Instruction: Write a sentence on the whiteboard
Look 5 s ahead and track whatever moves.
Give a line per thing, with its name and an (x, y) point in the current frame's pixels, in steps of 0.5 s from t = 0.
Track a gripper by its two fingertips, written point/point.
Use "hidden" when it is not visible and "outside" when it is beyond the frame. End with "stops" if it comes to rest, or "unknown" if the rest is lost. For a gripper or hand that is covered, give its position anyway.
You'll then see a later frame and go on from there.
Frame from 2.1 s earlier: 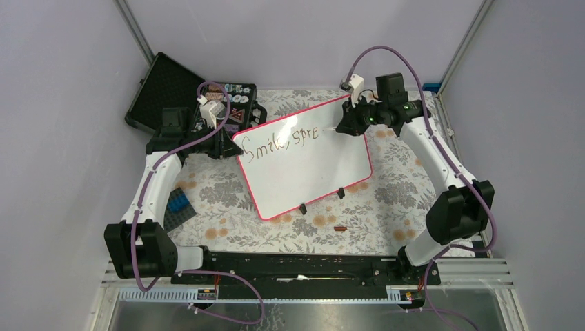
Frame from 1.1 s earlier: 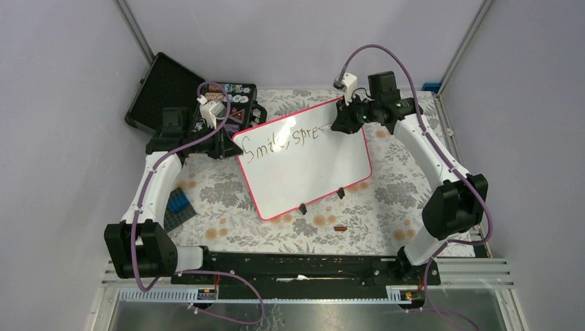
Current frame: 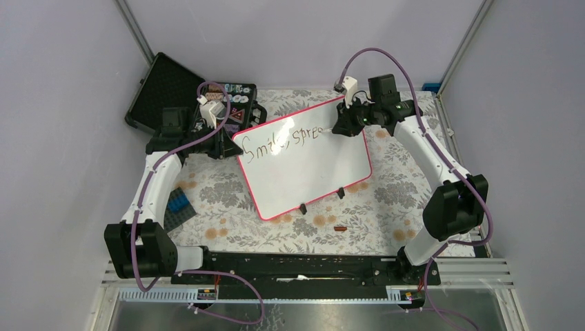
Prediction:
white marker pen: (333, 130) (334, 129) (335, 127) stops
robot's right gripper: (333, 130)/(335, 129) (335, 130)/(336, 129) (337, 128)/(338, 126) (336, 128)/(338, 126) (336, 130)/(338, 128) (338, 130)/(339, 129) (344, 126)/(345, 124) (344, 123)/(345, 122) stops

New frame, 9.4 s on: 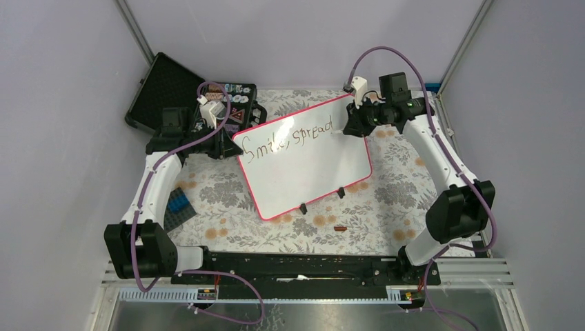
white marker pen: (344, 131) (321, 151) (305, 162) (282, 172) (279, 184) (278, 186) stops
robot's left gripper: (240, 150)/(242, 151) (237, 152)/(243, 154) (236, 157)/(242, 159) (239, 161)/(244, 163) (241, 159)/(245, 161) stops
robot's right gripper: (344, 132)/(345, 130) (322, 151)/(323, 149) (306, 160)/(307, 159) (282, 170)/(283, 168) (280, 186)/(281, 184) stops

